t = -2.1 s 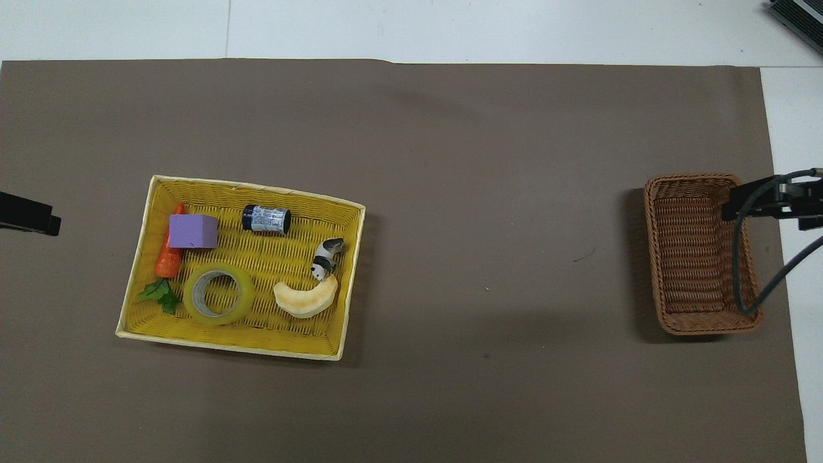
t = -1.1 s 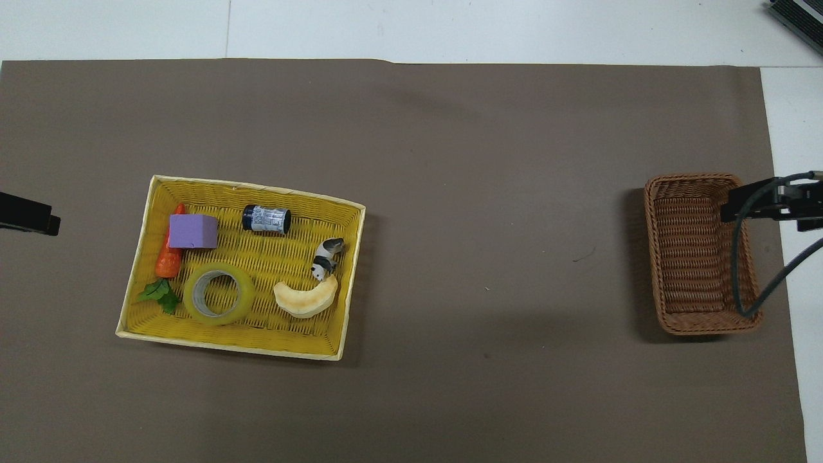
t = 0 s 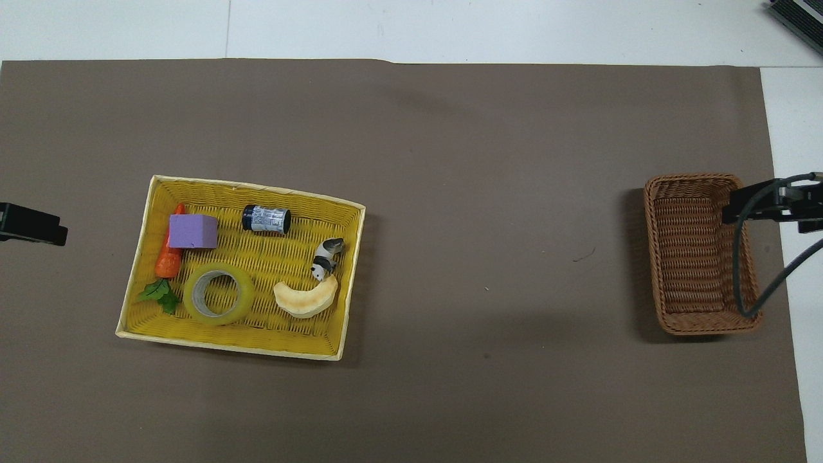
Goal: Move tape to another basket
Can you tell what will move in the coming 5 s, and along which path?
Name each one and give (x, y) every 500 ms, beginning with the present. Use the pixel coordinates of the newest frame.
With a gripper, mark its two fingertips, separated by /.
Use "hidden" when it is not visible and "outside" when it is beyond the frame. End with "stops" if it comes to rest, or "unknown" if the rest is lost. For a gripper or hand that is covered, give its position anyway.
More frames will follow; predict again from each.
yellow tape roll: (219, 295) (219, 295) (219, 295) (219, 295) (219, 294) (221, 288) (189, 267) (146, 248) (217, 240) (316, 250) (388, 261)
robot's left gripper: (57, 232)/outside (86, 238)/(15, 234) (127, 247)/(65, 242) (169, 265)/(115, 260) (217, 288)/(175, 280) (207, 283)/(196, 281) (174, 263)/(163, 261) (121, 247)/(107, 246) (169, 240)/(154, 240) (297, 251)/(282, 253) (384, 264)/(369, 266)

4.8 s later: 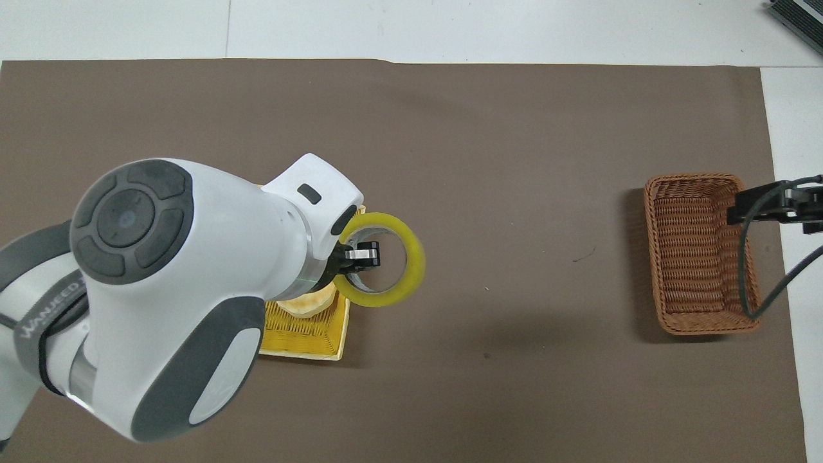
yellow tape roll: (378, 260) (405, 264) (470, 272) (516, 275) (525, 276) (525, 275) (525, 272) (565, 257) (669, 235) (712, 228) (706, 233)
robot's left gripper: (357, 261)/(342, 263) (420, 269)/(405, 271) (470, 265)/(457, 267) (499, 274)/(486, 277) (502, 274)/(489, 277) (502, 272)/(489, 275) (504, 269)/(491, 273) (518, 244)/(480, 258) (482, 229)/(426, 257) (357, 218)/(301, 244) (190, 196)/(129, 208)
robot's right gripper: (808, 223)/(736, 214) (722, 209)/(657, 208) (634, 210)/(577, 206) (593, 212)/(544, 224) (588, 219)/(546, 235) (577, 234)/(535, 254) (566, 242)/(541, 253) (662, 218)/(636, 226) (750, 214)/(726, 221) (748, 207)/(727, 213) (751, 220)/(731, 225)

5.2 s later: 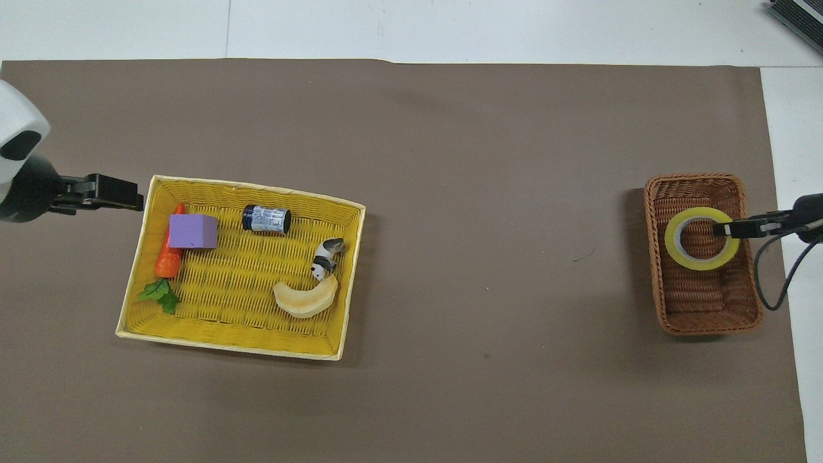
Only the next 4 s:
robot's left gripper: (127, 201)/(62, 204) (86, 214)/(14, 210) stops
robot's right gripper: (740, 224)/(722, 228) (732, 233)/(718, 239) (750, 217)/(721, 226) (769, 180)/(720, 183) (751, 209)/(690, 199) (785, 225)/(714, 213) (795, 238)/(722, 223) outside/(751, 235) (820, 247)/(743, 237)

